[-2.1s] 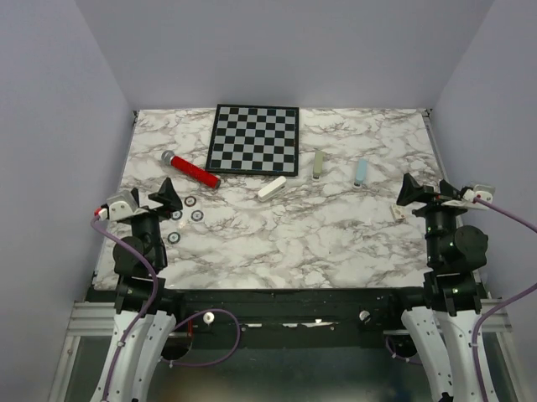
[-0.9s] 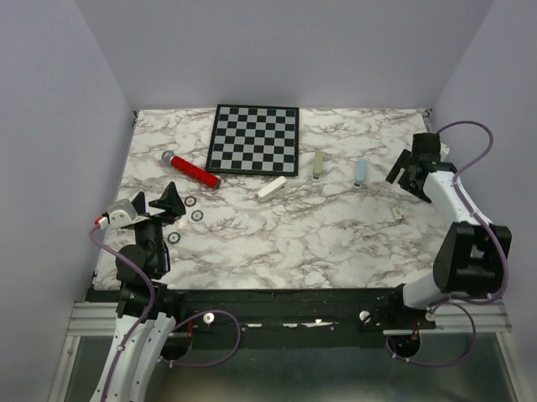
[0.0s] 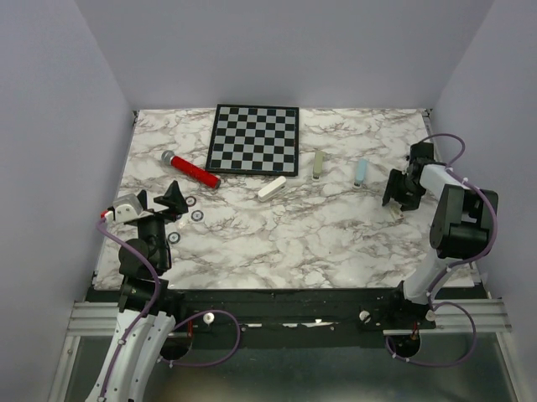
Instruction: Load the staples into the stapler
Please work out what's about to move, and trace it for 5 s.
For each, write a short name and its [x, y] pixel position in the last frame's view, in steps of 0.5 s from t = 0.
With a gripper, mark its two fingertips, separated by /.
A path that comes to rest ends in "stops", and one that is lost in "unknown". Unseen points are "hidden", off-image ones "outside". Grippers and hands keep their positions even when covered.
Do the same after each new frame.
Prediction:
small cream staple box sleeve: [395, 213] [392, 214] [372, 215] [341, 222] [311, 229] [281, 236] stops
robot's left gripper: [145, 189]/[174, 180] [146, 189]/[175, 180] [148, 188]/[178, 181] [161, 188]/[190, 182] [196, 195]/[221, 192] [219, 211]/[239, 206] [255, 228]/[274, 224] [268, 231]/[280, 228] [271, 234]/[280, 232] [276, 235]/[279, 234] [278, 235]/[278, 235]
robot's right gripper: [383, 204]/[399, 210] [377, 208]/[394, 213] [363, 214]/[372, 214] [294, 224]/[300, 219] [274, 242]/[280, 228] [286, 228]/[305, 211] [294, 235]/[314, 237] [289, 231]/[304, 236] [285, 232]/[297, 237] [282, 232]/[294, 236] [287, 233]/[297, 236]

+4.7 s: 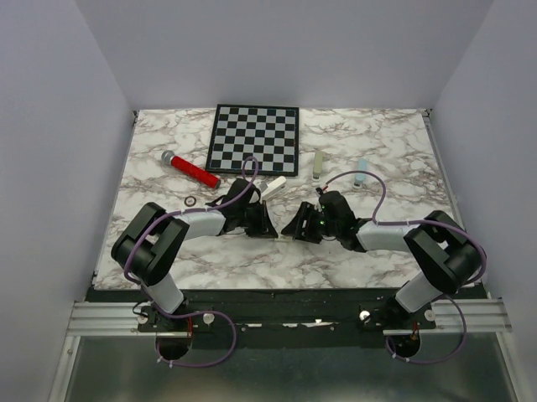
small cream staple box sleeve: [284, 238] [284, 238] [285, 237] [286, 234] [274, 238] [259, 241] [251, 242] stops
robot's left gripper: [278, 235]/[278, 235] [278, 235]/[278, 235] [278, 235]/[278, 235] [279, 232]/[279, 232] [271, 237]/[271, 237] [250, 239]/[250, 239] [232, 242]/[244, 239] [229, 206]/[254, 208] [263, 168]/[285, 179] [275, 179]/[286, 189] [278, 183]/[284, 188]
robot's right gripper: [283, 232]/[294, 236] [291, 235]/[298, 237] [297, 238]/[297, 238] [299, 233]/[299, 233] [306, 239]/[306, 239] [311, 240]/[311, 240] [314, 242]/[320, 241] [311, 218]/[337, 215] [318, 203]/[344, 197] stops

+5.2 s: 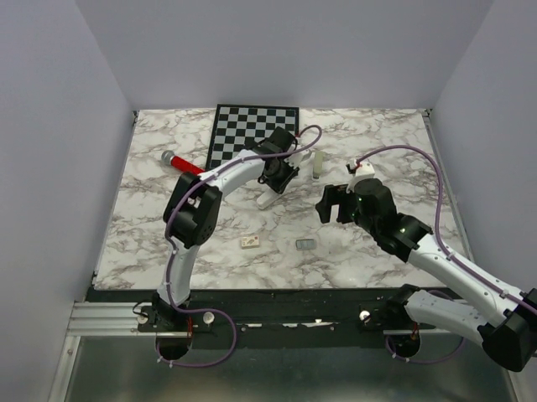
white stapler: [271, 195] [274, 196] [279, 201] [284, 198] [284, 199] [285, 200] [286, 202] [287, 202] [293, 201] [296, 205] [296, 204]
robot's left gripper: [277, 187]/[282, 192] [280, 181]/[286, 186] [285, 187]/[291, 193] [289, 183]/[295, 189] [291, 185]/[296, 191] [293, 188]/[298, 194] [294, 189]/[300, 196] [294, 190]/[299, 197] [274, 190]/[281, 196] [265, 197]/[271, 199] [273, 201]/[280, 203]
robot's right gripper: [318, 205]/[344, 200] [319, 201]/[342, 201] [306, 198]/[322, 200] [302, 193]/[314, 195] [301, 189]/[310, 191] [300, 191]/[306, 193] [302, 192]/[305, 193] [303, 193]/[303, 193] [312, 192]/[312, 192] [317, 195]/[317, 195] [322, 190]/[322, 190]

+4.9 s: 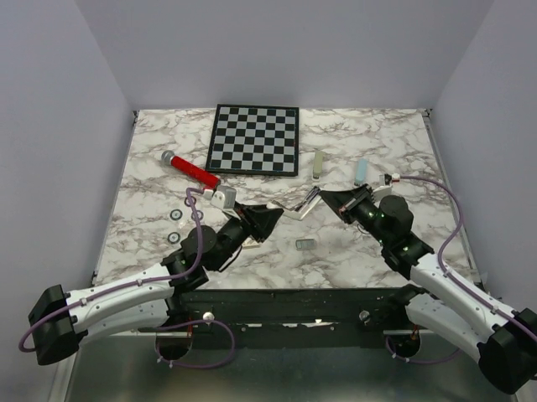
white stapler: [298, 207] [290, 191] [285, 182] [293, 195] [296, 202] [291, 200] [286, 197] [283, 195] [283, 199] [282, 209] [279, 213]
robot's left gripper: [274, 204]/[280, 207] [272, 177]/[280, 181] [278, 176]/[284, 182] [288, 188]/[291, 197] [293, 193]/[295, 203] [287, 190]/[289, 199] [248, 177]/[252, 182] [238, 174]/[240, 175] [239, 165]/[257, 181] [279, 179]/[288, 209] [284, 200]/[286, 220]
robot's right gripper: [323, 192]/[323, 192] [316, 181]/[318, 183] [312, 185]/[324, 181] [307, 201]/[312, 174] [304, 210]/[303, 187] [302, 203]/[301, 194] [309, 199]/[311, 189] [307, 200]/[309, 191] [307, 202]/[309, 194] [302, 213]/[303, 205] [300, 216]/[301, 207]

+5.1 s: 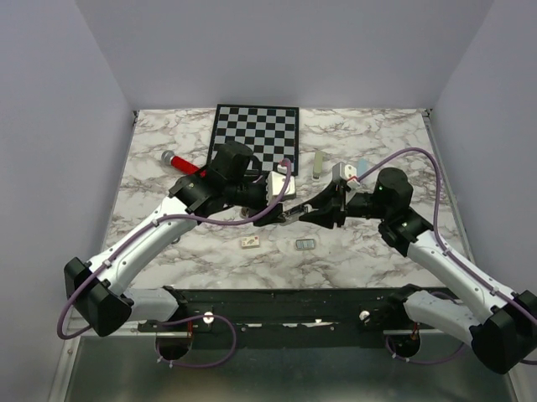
robot's left gripper: [285, 201]/[286, 220] [287, 212]/[286, 222] [285, 214]/[284, 220] [276, 218]/[276, 223] [276, 222]/[275, 226] [274, 223]/[273, 228] [277, 211]/[276, 234] [264, 166]/[280, 189] [206, 168]/[234, 175] [176, 173]/[207, 173] [176, 171]/[208, 171]
robot's right gripper: [300, 216]/[300, 207] [298, 215]/[298, 206] [297, 215]/[298, 204] [312, 223]/[327, 201] [331, 220]/[352, 208] [338, 225]/[359, 215] [338, 224]/[360, 212] [329, 218]/[350, 200] [304, 220]/[319, 202] [276, 225]/[286, 207] [271, 227]/[277, 216]

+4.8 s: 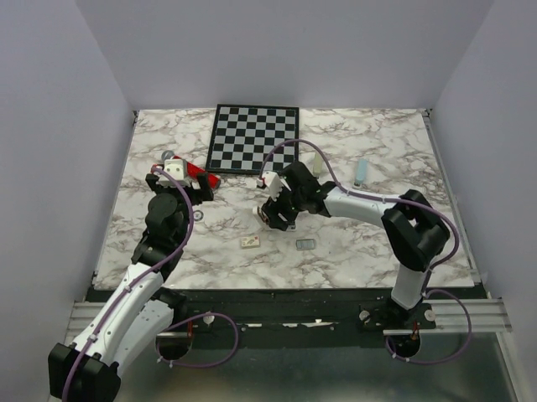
white stapler: [275, 221] [287, 219] [299, 217] [306, 214] [305, 211] [305, 211] hidden hidden hidden hidden hidden
robot's left gripper: [174, 172]/[205, 171] [178, 171]/[210, 171] [181, 172]/[212, 173] [183, 173]/[214, 174] stops
robot's right gripper: [270, 226]/[278, 211] [273, 223]/[275, 220] [295, 216]/[298, 214] [302, 214]/[306, 213] [298, 211]/[307, 209] [297, 209]/[317, 206] [298, 233]/[311, 232] [297, 236]/[300, 236] [298, 241]/[301, 240] stops

